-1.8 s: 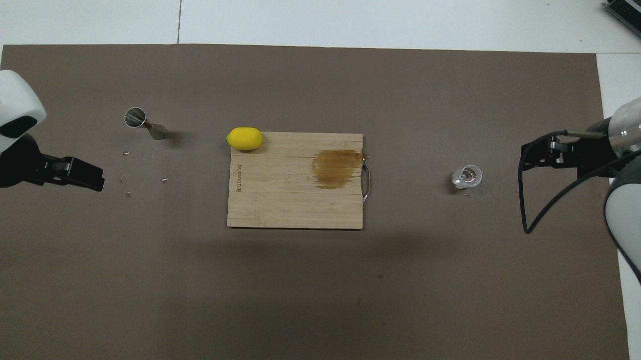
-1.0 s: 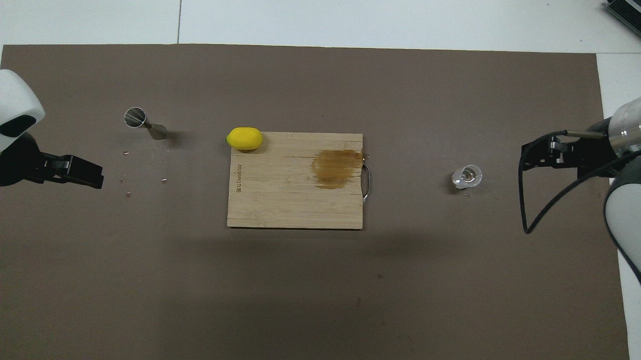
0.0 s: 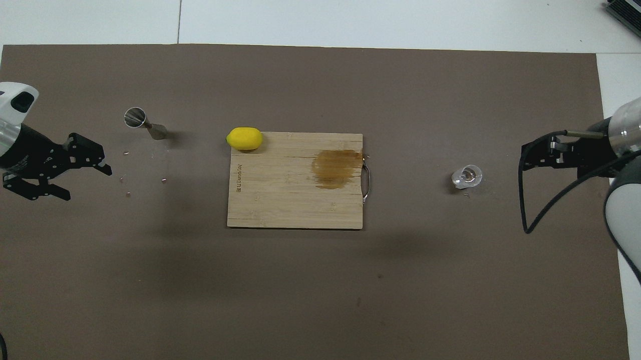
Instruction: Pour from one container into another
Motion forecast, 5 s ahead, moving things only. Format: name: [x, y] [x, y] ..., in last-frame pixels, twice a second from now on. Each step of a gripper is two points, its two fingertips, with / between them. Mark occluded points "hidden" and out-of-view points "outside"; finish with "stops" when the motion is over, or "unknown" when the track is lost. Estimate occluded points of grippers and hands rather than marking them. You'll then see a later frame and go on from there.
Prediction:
robot's left gripper: [107, 172]/[68, 195] [105, 148]/[89, 188] [93, 134]/[101, 172] [104, 127]/[124, 157] [109, 117]/[135, 142] [116, 116]/[144, 138] [119, 115]/[147, 136] [120, 111]/[148, 129] [122, 110]/[147, 126] [127, 109]/[149, 123] [133, 111]/[148, 121]

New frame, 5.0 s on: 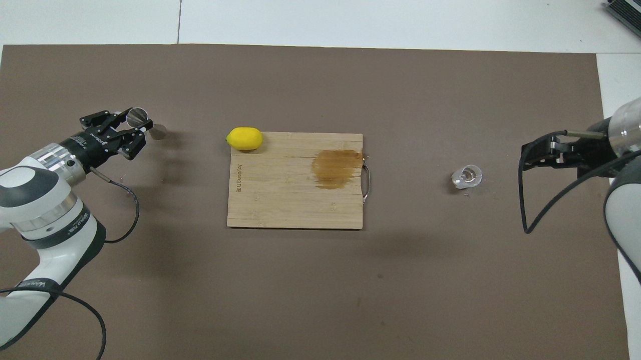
metal jigger: [146, 123] [157, 109] [192, 106] [252, 123] [299, 148] [319, 162] [331, 164] stops
robot's left gripper: [133, 111]/[148, 121] [142, 97]/[157, 109] [178, 91]/[191, 107] [247, 109]/[258, 127] [299, 138]/[311, 156] [316, 150]/[329, 167] [328, 151]/[339, 168] [329, 150]/[340, 167] [330, 152]/[342, 169] [322, 146]/[343, 178] [331, 140]/[351, 176]
robot's right gripper: [578, 173]/[524, 165] [578, 173]/[524, 165] [577, 173]/[524, 165] [575, 175]/[523, 164] [561, 175]/[522, 143] [538, 167]/[521, 129] [523, 162]/[515, 126] [502, 174]/[497, 141] [487, 186]/[481, 153] [477, 189]/[472, 157] [468, 191]/[464, 159]

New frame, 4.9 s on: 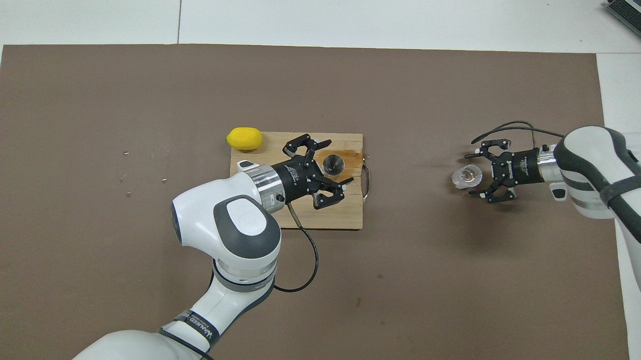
small clear glass: [467, 177] [467, 177] [466, 172] [445, 158] [407, 149] [370, 146] [358, 150] [358, 151] [351, 157] stops
robot's left gripper: [329, 142]/[350, 176] [321, 132]/[331, 174] [283, 125]/[273, 168] [236, 111]/[217, 150] [179, 113]/[144, 138] [120, 131]/[75, 141] [102, 159]/[52, 158] [99, 174]/[45, 169] [95, 174]/[41, 169] [86, 175]/[30, 173] [86, 175]/[29, 174]
robot's right gripper: [469, 191]/[465, 159] [465, 190]/[462, 159] [459, 182]/[457, 164] [444, 169]/[443, 150] [402, 158]/[402, 139] [371, 158]/[369, 138] [362, 162]/[359, 142] [364, 162]/[359, 142] [363, 165]/[357, 146] stops

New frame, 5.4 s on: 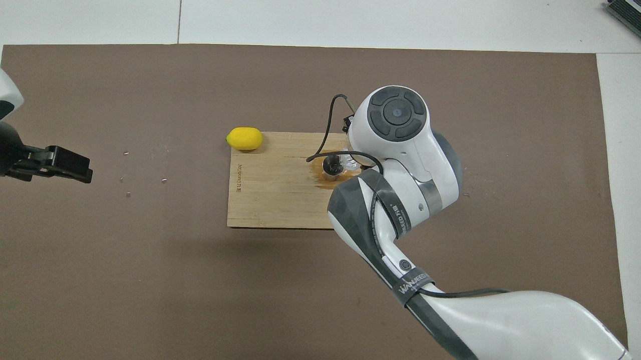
small clear glass: [349, 162] [349, 159] [356, 150] [381, 141] [428, 151] [461, 173] [472, 184] stops
robot's right gripper: [364, 164]/[354, 145] [363, 163]/[354, 144] [363, 161]/[356, 141] [377, 152]/[375, 132] [426, 163]/[426, 144] [459, 190]/[456, 171] [468, 195]/[464, 177] [484, 204]/[475, 171] [521, 197]/[500, 166] [517, 192]/[478, 176] [551, 174]/[501, 160]

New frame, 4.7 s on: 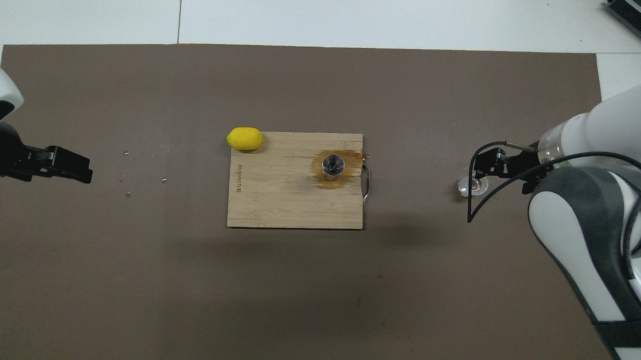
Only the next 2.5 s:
robot's right gripper: [523, 187]/[479, 174] [568, 174]/[515, 162] [587, 179]/[531, 170] [584, 181]/[528, 172] stops

